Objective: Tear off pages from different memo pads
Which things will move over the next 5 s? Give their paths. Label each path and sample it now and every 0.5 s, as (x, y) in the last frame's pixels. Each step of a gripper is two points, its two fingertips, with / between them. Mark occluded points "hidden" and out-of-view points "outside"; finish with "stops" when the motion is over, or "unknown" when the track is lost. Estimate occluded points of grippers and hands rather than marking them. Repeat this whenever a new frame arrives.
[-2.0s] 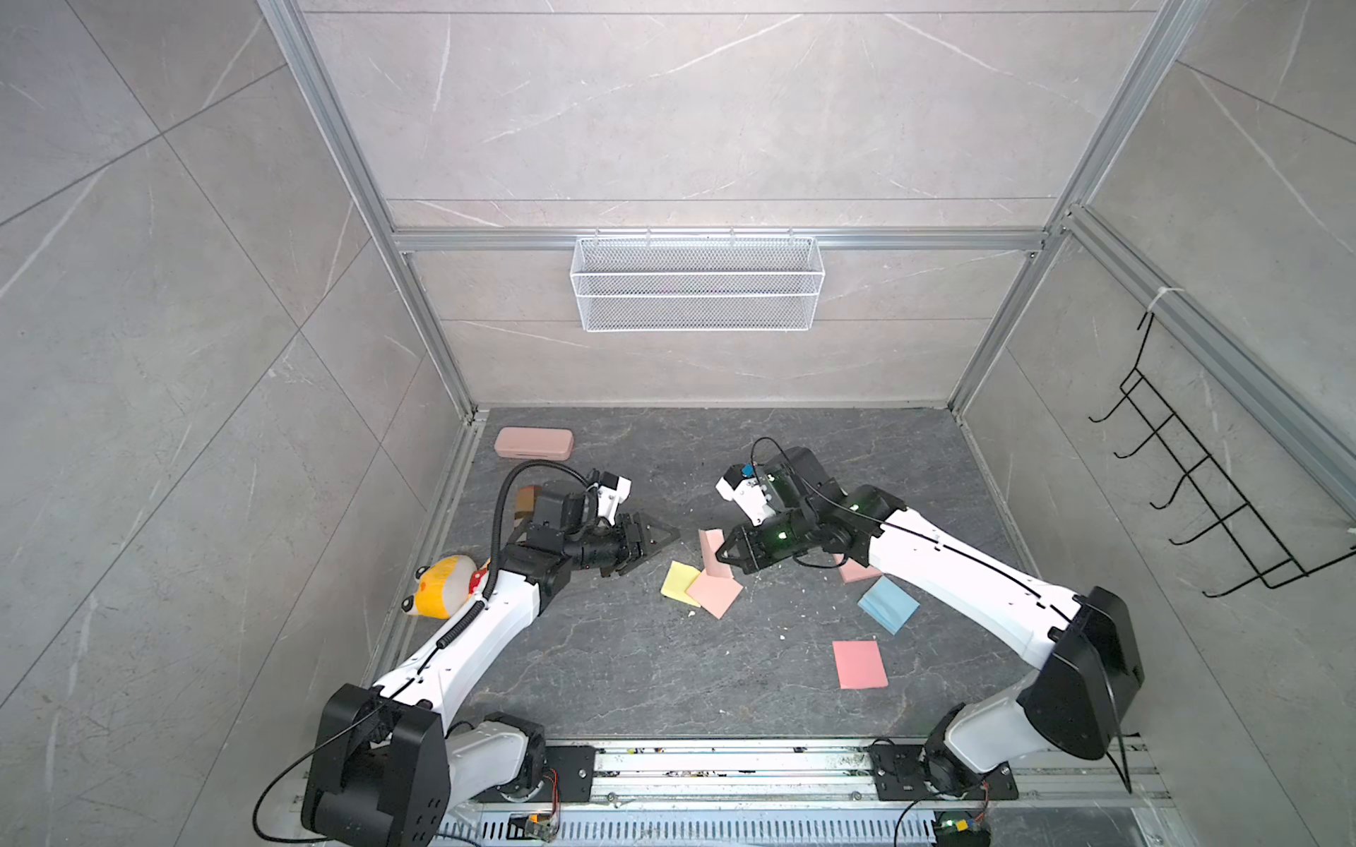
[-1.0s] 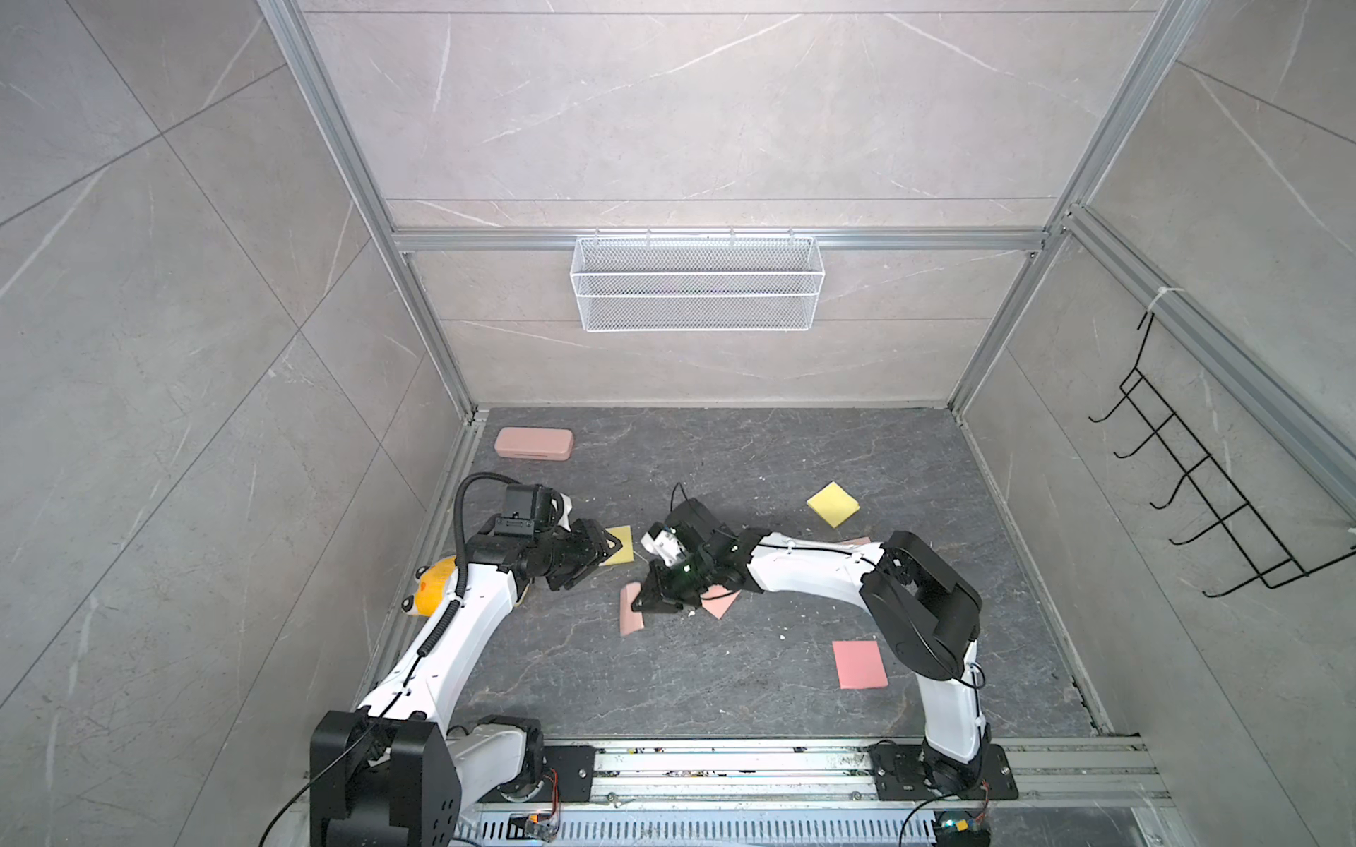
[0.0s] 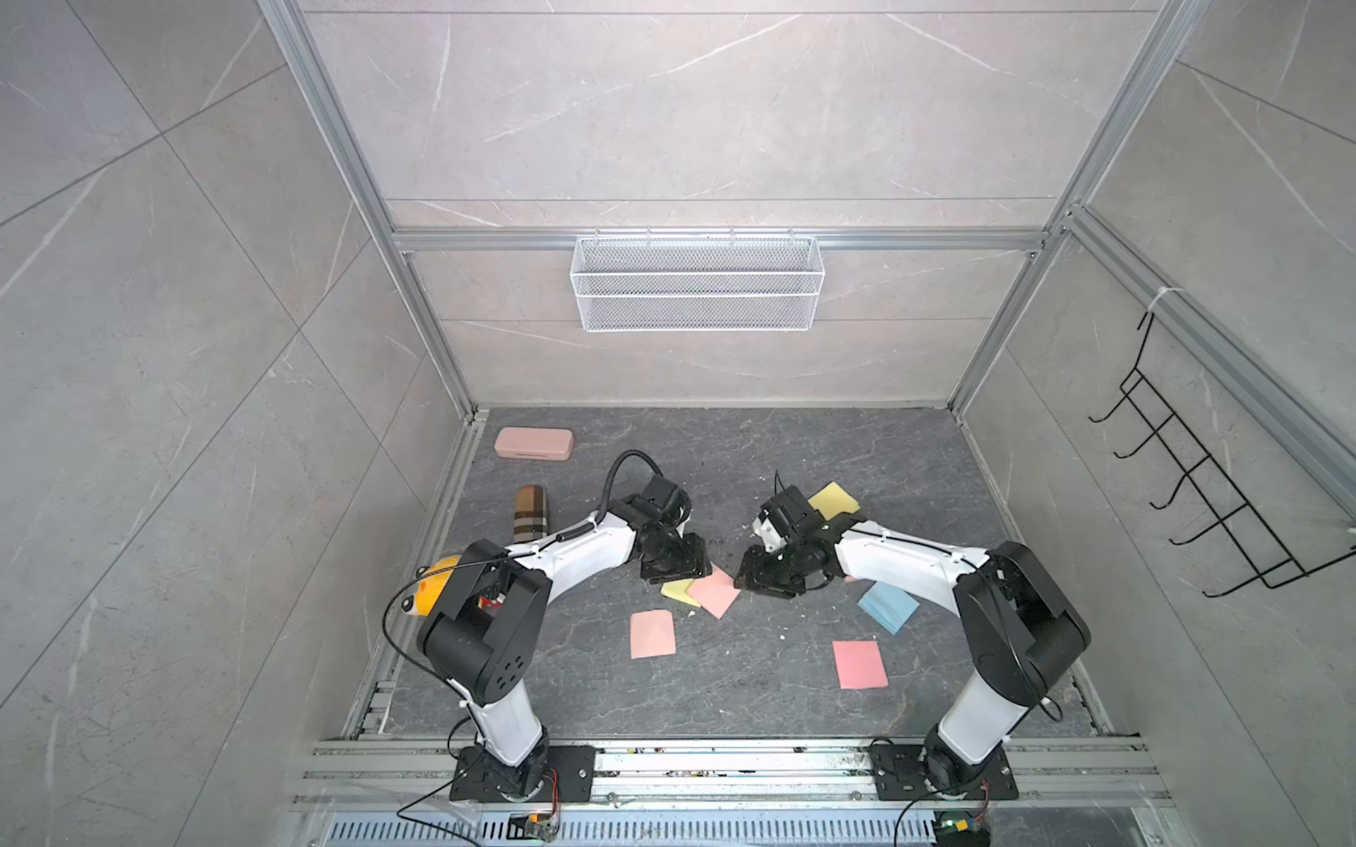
light pink memo pad: (714, 591) (714, 591) (716, 600) (721, 605) (709, 580) (697, 564) (694, 564) (687, 554) (673, 545) (665, 542) hidden
robot's left gripper: (681, 575)/(709, 571) (680, 582)/(707, 579) (691, 591)/(712, 587) (711, 602)/(712, 602) (689, 560)/(690, 559) (688, 560)/(689, 559) (685, 559)/(686, 558) (677, 562)/(685, 550) (611, 534)/(625, 518) (614, 545)/(630, 531) (726, 579)/(750, 580)
robot's right gripper: (735, 585)/(755, 590) (732, 581)/(748, 585) (729, 582)/(741, 586) (727, 579)/(739, 583) (722, 605)/(744, 589) (698, 592)/(712, 571) (696, 576)/(697, 574) (694, 574)/(696, 573) (656, 528)/(657, 528) (690, 547)/(713, 544) (813, 631)/(851, 631)

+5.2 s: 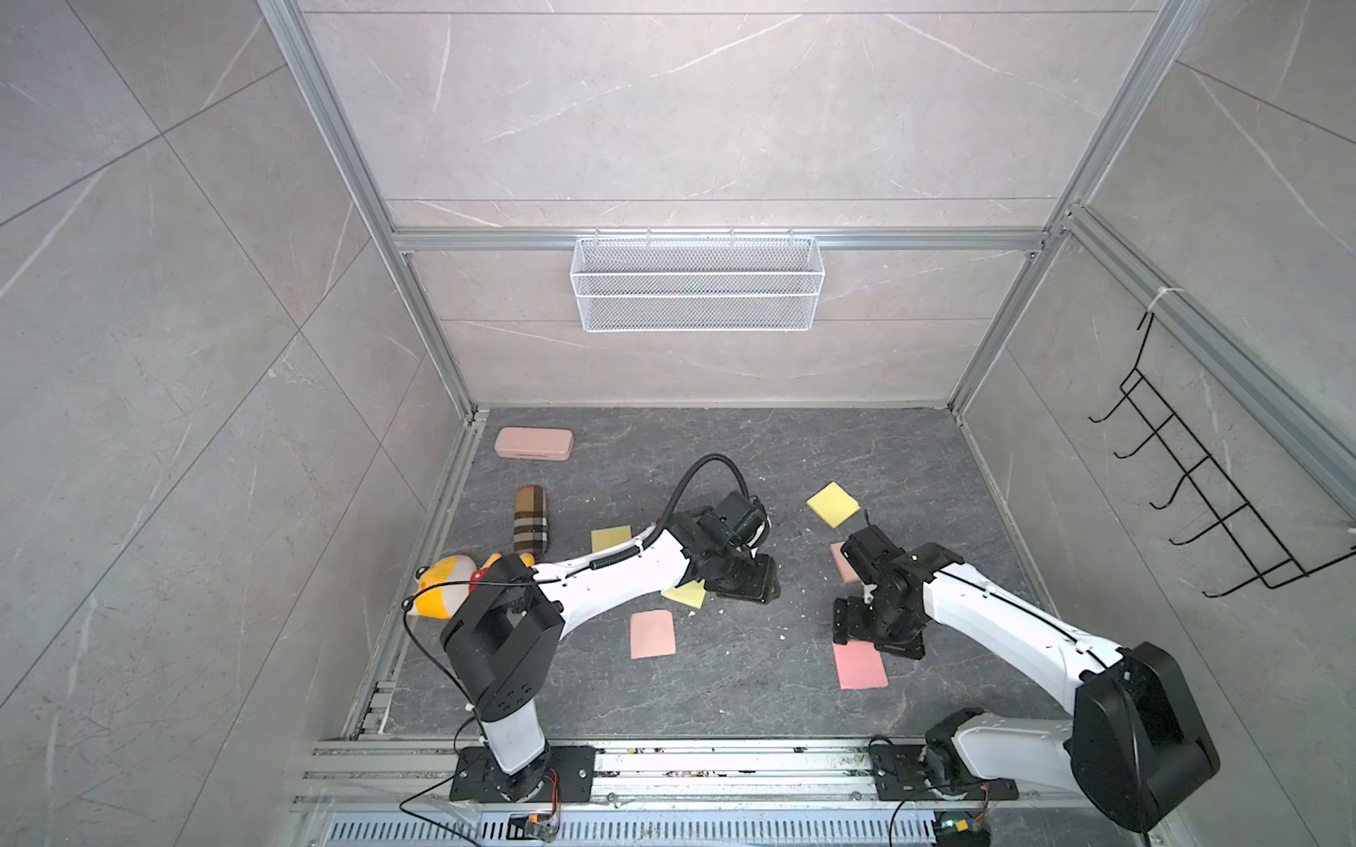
dark pink memo pad: (860, 665) (847, 656) (775, 612) (777, 612) (774, 611) (769, 609) (760, 606) (742, 589) (732, 582) stops
robot's left gripper: (753, 589)/(777, 592) (738, 574)/(762, 576) (714, 584)/(738, 584) (749, 595)/(771, 596) (756, 607)/(765, 608) (759, 609)/(761, 609) (741, 604)/(753, 602) (714, 576)/(734, 564) (729, 564)/(730, 563) (717, 555)/(718, 554) (723, 566)/(724, 565)
robot's right gripper: (839, 641)/(890, 651) (830, 659)/(871, 677) (769, 616)/(806, 628) (785, 623)/(809, 632) (776, 622)/(789, 630) (780, 624)/(786, 628) (775, 617)/(776, 617) (760, 594)/(760, 594) (751, 593)/(752, 593) (741, 599)/(762, 588) (718, 608)/(741, 584)

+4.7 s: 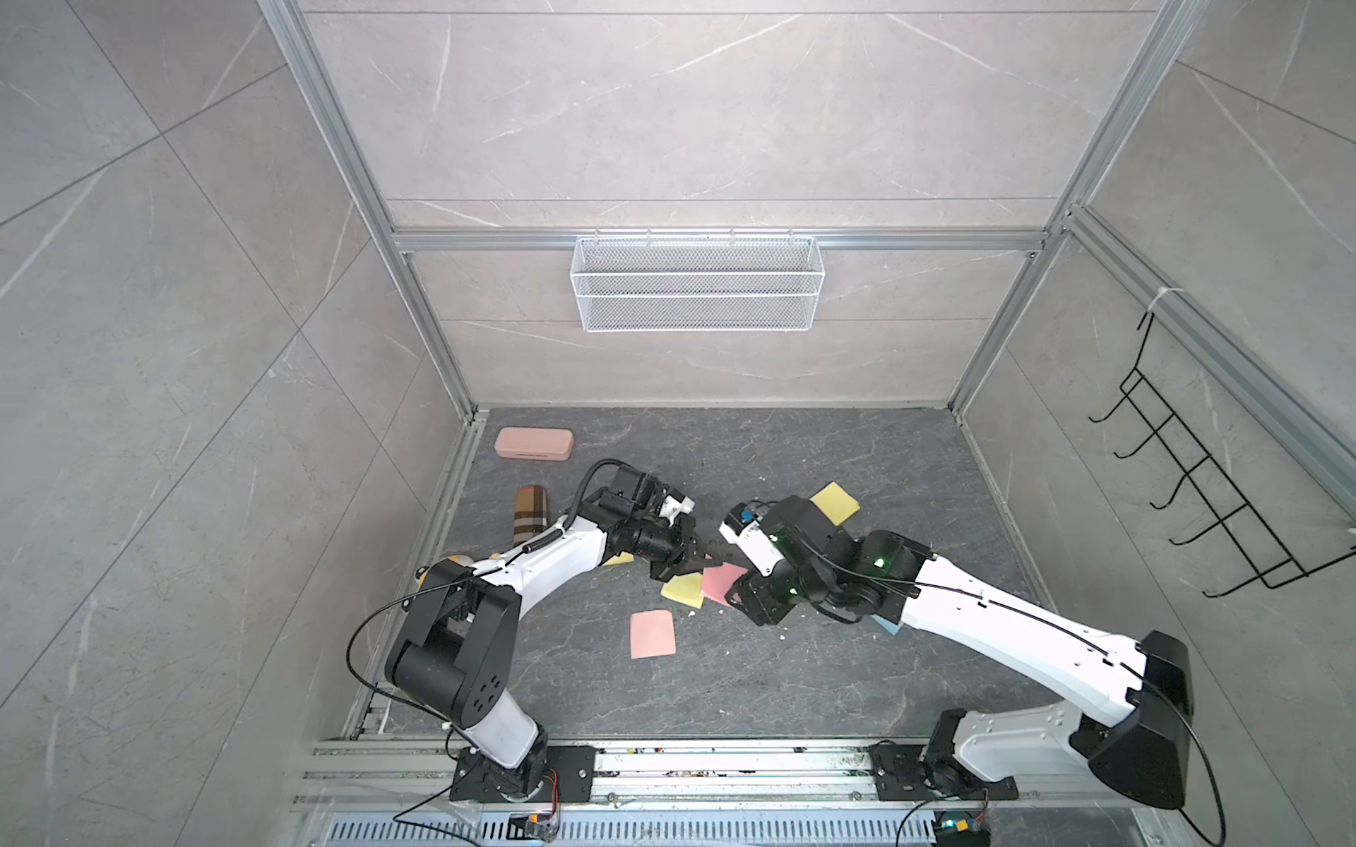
robot's right gripper: (728, 599)/(751, 578) (720, 608)/(742, 584) (722, 603)/(737, 587) (720, 605)/(738, 586) (719, 605)/(735, 588) (717, 608)/(730, 594) (714, 605)/(718, 602) (713, 601)/(713, 600) (726, 589)/(733, 586) stops

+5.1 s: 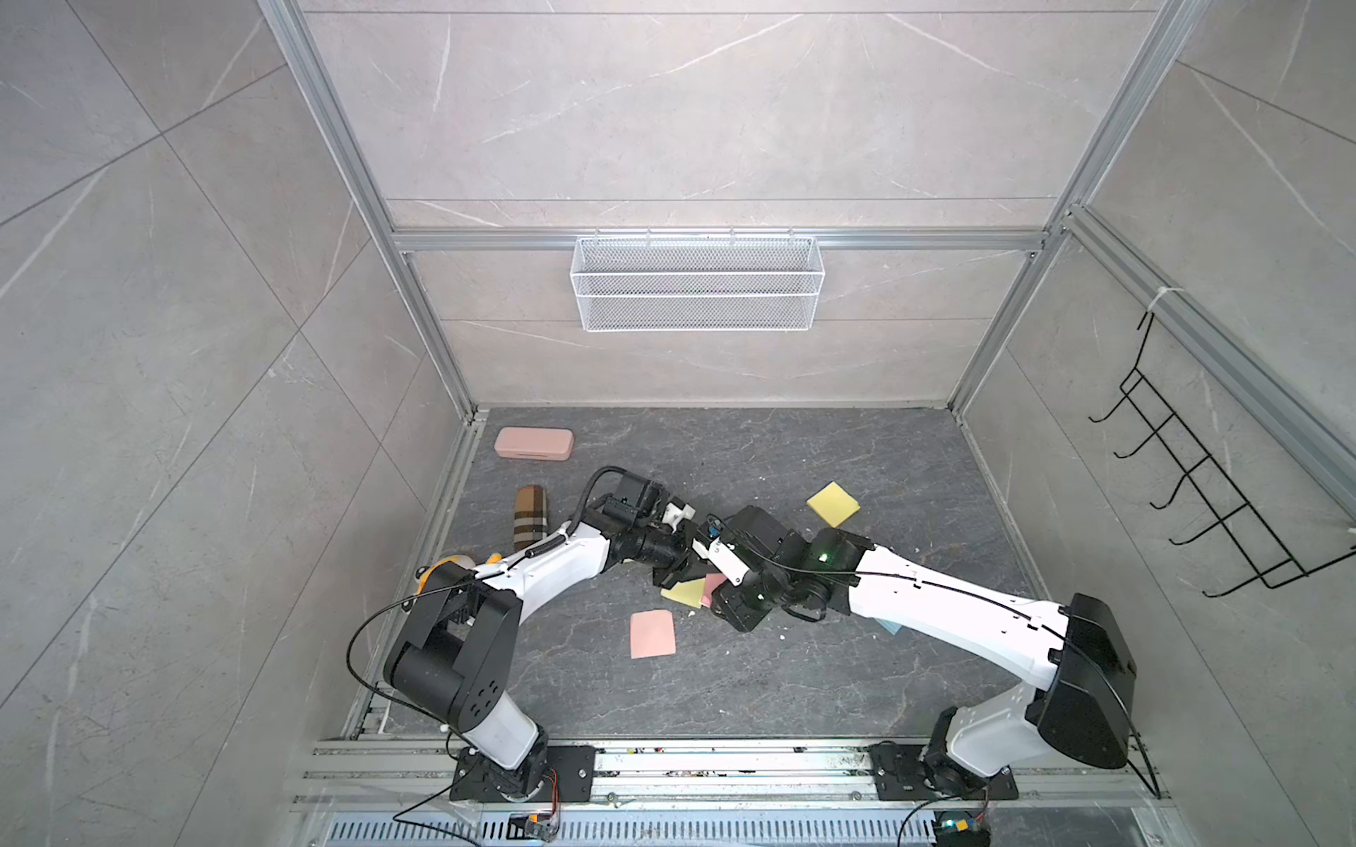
robot's right gripper: (714, 611)/(731, 594) (716, 603)/(729, 591) (713, 594)/(721, 587) (706, 597)/(706, 596) (720, 592)/(731, 589) (715, 601)/(726, 594) (714, 601)/(719, 597) (713, 599)/(720, 595) (705, 600)/(712, 595) (722, 583)/(722, 582) (720, 584)/(727, 577)

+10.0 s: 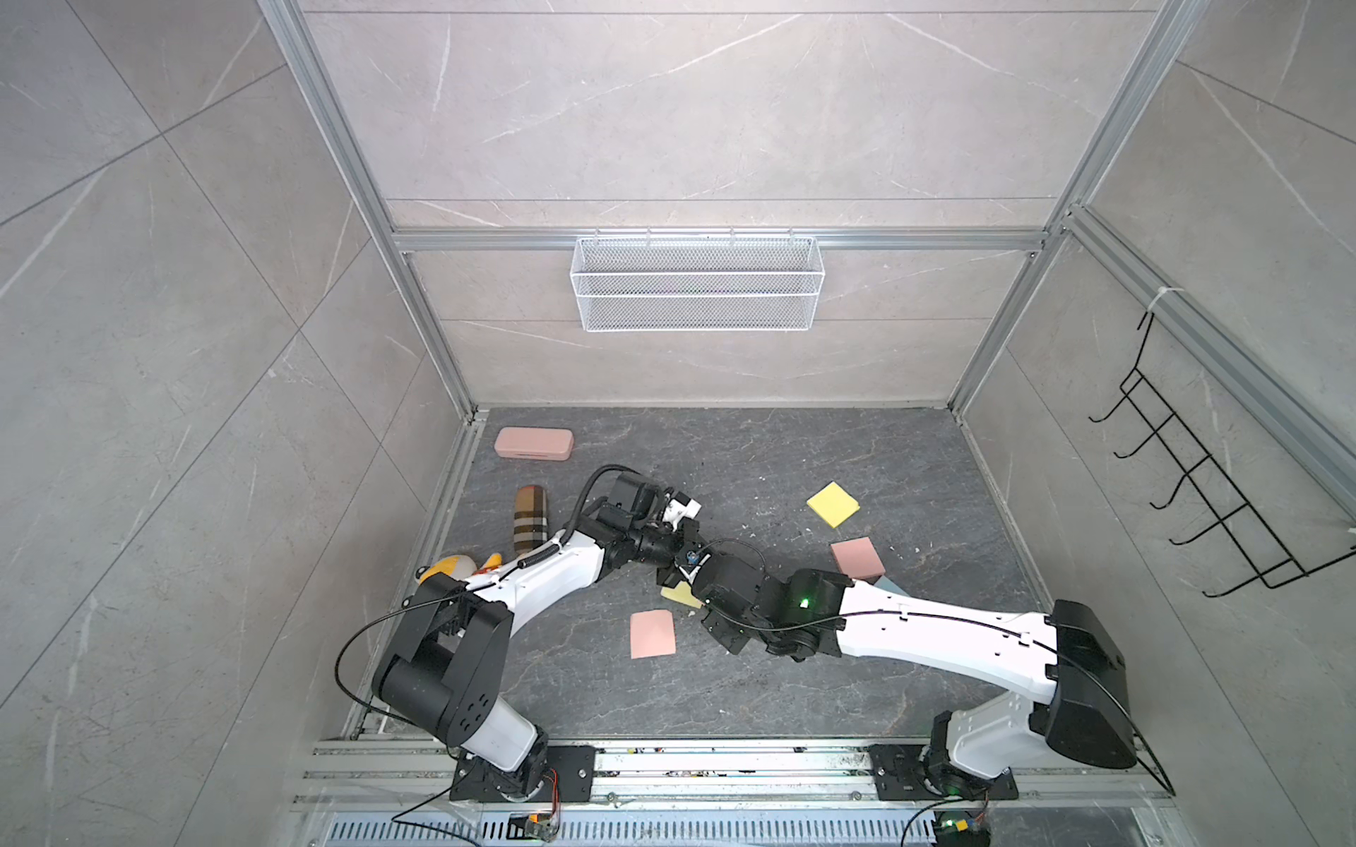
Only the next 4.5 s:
dark pink memo pad: hidden hidden (716, 584) (714, 561) stops
robot's left gripper: (728, 568)/(729, 567) (727, 567)/(728, 566) (705, 549)/(717, 533) (689, 557)/(709, 548) (721, 565)/(728, 564) (714, 555)/(715, 555) (718, 561)/(718, 561) stops
robot's right gripper: (713, 605)/(720, 596) (718, 595)/(719, 594) (729, 564)/(730, 564) (731, 539)/(731, 538) (726, 540)/(727, 539) (717, 561)/(730, 541) (713, 587)/(731, 559) (722, 571)/(728, 562) (722, 568)/(723, 568) (714, 578)/(715, 578)

